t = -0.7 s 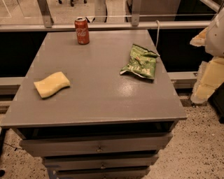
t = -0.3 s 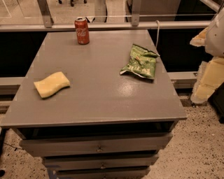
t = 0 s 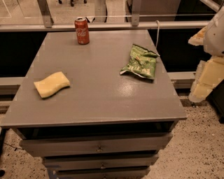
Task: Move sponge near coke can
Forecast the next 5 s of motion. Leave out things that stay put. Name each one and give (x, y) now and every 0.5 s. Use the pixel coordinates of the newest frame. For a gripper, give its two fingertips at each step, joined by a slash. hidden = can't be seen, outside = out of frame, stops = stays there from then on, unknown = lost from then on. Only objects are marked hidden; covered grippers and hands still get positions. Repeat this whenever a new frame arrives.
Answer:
yellow sponge: (52, 85) (52, 85) (52, 85) (52, 85) (52, 85) (52, 85) (52, 85) (52, 85) (51, 83) (53, 78) (63, 69)
robot gripper: (193, 99)/(189, 42) (164, 95)/(164, 41) (140, 95)/(142, 43) (119, 97)/(123, 47) (97, 99)/(103, 51) (84, 98)/(92, 55) (71, 98)/(81, 58) (62, 96)/(72, 62) (60, 87)/(66, 68) (64, 77)/(67, 69) (74, 68)/(76, 61)

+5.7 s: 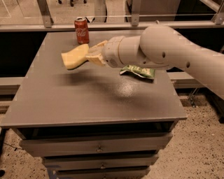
yellow sponge: (77, 57) (82, 52) (89, 46) (97, 41) (100, 38) (100, 37) (100, 38) (99, 39) stops
robot gripper: (86, 57)/(89, 51) (91, 52)/(94, 47) (97, 47)/(100, 42) (104, 42)/(107, 37) (107, 38)/(109, 33) (106, 36)/(109, 31) (104, 38)/(109, 29) (101, 40)/(109, 28) (96, 47)/(114, 22) (99, 47)/(122, 18) (106, 48)/(131, 17)

